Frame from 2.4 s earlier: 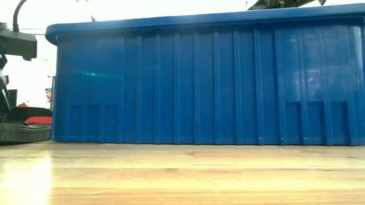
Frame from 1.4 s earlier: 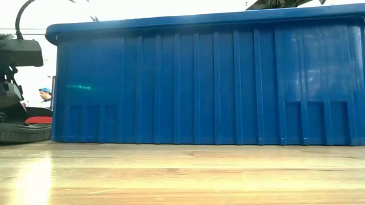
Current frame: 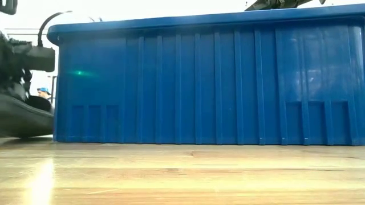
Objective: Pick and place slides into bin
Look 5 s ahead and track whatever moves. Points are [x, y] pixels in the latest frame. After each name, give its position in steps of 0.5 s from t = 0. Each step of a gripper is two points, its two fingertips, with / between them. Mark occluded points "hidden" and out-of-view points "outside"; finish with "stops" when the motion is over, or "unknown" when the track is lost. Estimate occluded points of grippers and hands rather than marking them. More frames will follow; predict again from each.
black slide sandal: [21, 117] [12, 91] hidden hidden [146, 6] hidden hidden hidden hidden hidden hidden
left gripper: [25, 109]/[19, 110] [11, 77]/[6, 78] outside outside outside outside outside [141, 56]/[136, 58] [143, 59]/[133, 63] [143, 51]/[129, 56] [145, 35]/[131, 39]

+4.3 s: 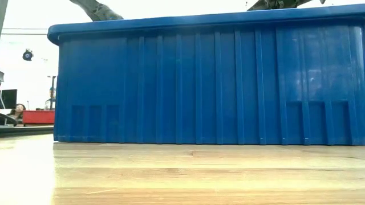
left gripper: [143, 58]/[129, 63] [144, 41]/[130, 46] [137, 19]/[128, 23] [125, 1]/[122, 5] [73, 18]/[70, 23] [80, 15]/[76, 17] [71, 23]/[68, 25] [75, 23]/[72, 24] [75, 23]/[72, 24] [75, 23]/[72, 24] [83, 22]/[80, 23]
right gripper: [237, 19]/[241, 20] [237, 19]/[242, 20] [238, 19]/[242, 20] [238, 19]/[243, 20] [238, 19]/[243, 20] [238, 19]/[243, 20] [238, 19]/[243, 20] [267, 16]/[271, 16] [285, 15]/[290, 16] [297, 14]/[301, 15] [298, 10]/[302, 11]

